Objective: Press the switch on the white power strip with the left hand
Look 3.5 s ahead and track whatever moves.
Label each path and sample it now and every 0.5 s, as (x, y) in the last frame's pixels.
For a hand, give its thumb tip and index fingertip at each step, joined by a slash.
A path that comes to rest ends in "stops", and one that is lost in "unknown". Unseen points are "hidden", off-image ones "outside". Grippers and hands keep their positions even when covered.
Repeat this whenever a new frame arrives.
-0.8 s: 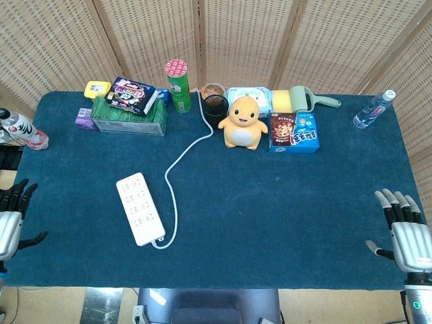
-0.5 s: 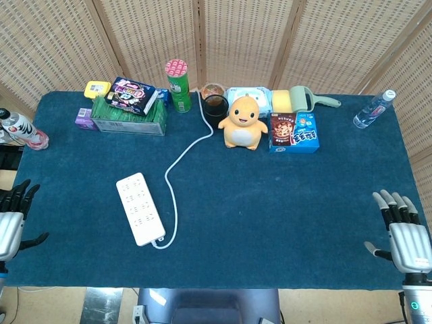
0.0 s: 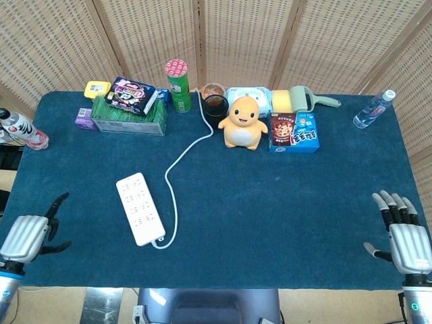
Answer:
left robot hand: (70, 243)/(68, 194) (111, 264)/(122, 221) (123, 258)/(134, 227) (133, 252)/(143, 232) (136, 249)/(144, 229) stops

